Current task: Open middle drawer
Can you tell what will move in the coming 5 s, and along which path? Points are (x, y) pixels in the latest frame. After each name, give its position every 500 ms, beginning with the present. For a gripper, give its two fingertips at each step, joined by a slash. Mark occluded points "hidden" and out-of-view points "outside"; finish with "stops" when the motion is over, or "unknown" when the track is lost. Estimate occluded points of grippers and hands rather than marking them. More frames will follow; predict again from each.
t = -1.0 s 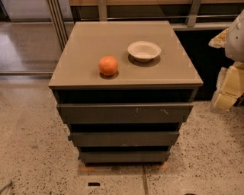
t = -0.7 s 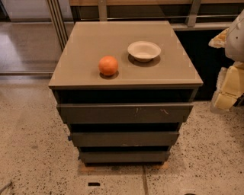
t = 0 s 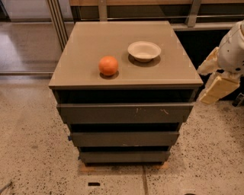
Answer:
robot gripper: (198, 72)/(201, 102) (191, 86)/(193, 104) (184, 101)/(185, 106) (173, 114)/(175, 119) (163, 127)/(165, 131) (155, 135)/(157, 140) (155, 139)/(157, 144) (154, 143)/(156, 147) (152, 150)/(154, 153) (150, 147)/(151, 156) (150, 136)/(151, 162)

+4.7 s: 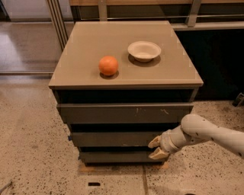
robot gripper: (149, 146)/(149, 157) (151, 131)/(151, 164) (152, 126)/(152, 166) (152, 126)/(151, 165) (150, 125)/(148, 162) (147, 124)/(145, 160) (147, 125)/(146, 160) (147, 126)/(146, 162) (148, 128)/(147, 164) (149, 131)/(148, 167) (149, 134)/(150, 171)

